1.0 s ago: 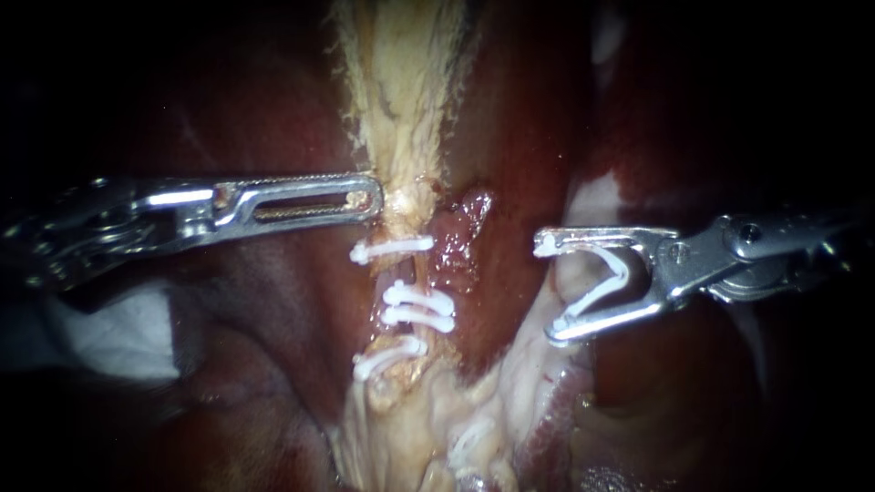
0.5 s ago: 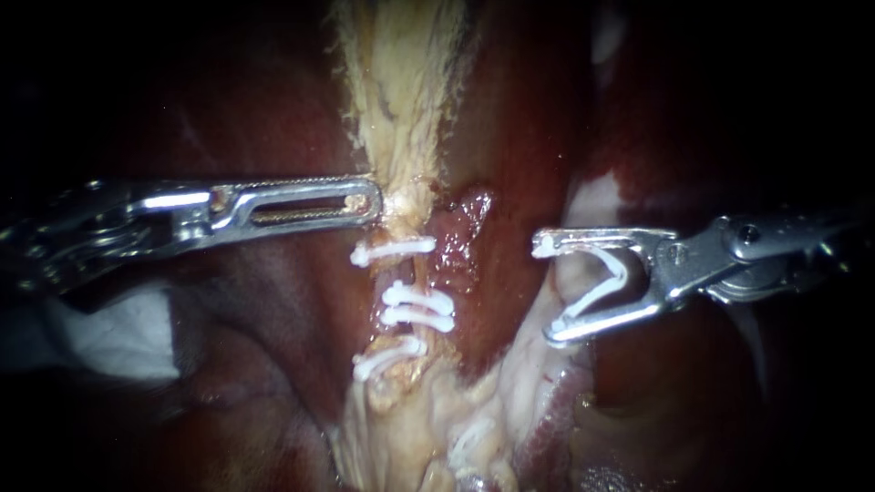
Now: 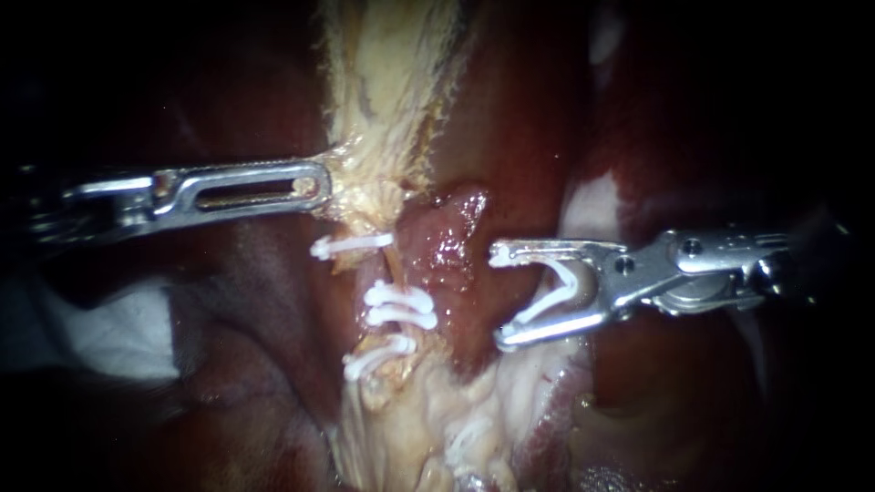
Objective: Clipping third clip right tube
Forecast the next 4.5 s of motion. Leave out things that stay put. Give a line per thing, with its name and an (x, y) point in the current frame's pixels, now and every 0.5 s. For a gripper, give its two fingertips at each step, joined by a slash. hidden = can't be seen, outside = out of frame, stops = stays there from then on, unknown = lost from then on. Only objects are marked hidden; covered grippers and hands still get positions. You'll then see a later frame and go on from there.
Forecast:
white surgical clip: (539, 291) (483, 287) (419, 285) (385, 291) (373, 299) (364, 304) (355, 310) (355, 284) (350, 267) (350, 264)
yellowish gallbladder with tubes: (388, 128) (368, 133) (364, 135) (362, 136) (363, 136) (365, 135) stops
white surgical clip: (351, 245) (317, 254) (310, 259) (308, 262) (308, 260) (308, 257) (309, 253) (310, 243) stops
white surgical clip: (399, 297) (375, 306) (369, 309) (366, 313) (364, 315) (362, 316) (360, 317) (366, 309) stops
white surgical clip: (401, 317) (379, 325) (375, 328) (373, 332) (372, 335) (369, 337) (366, 339) (368, 329) stops
white surgical clip: (379, 355) (360, 366) (355, 369) (352, 372) (350, 372) (347, 370) (344, 368) stops
left gripper: (330, 184)/(327, 178) (298, 191)/(295, 183) (290, 195)/(287, 187) (288, 198)/(285, 189) (290, 196)/(287, 188) (292, 192)/(289, 185) stops
right gripper: (492, 253)/(498, 340) (437, 257)/(444, 339) (384, 251)/(381, 329) (351, 255)/(346, 333) (335, 267)/(336, 342) (321, 279)/(328, 348) (308, 291)/(320, 355) (308, 270)/(317, 323) (302, 271)/(305, 288) (301, 268)/(304, 284)

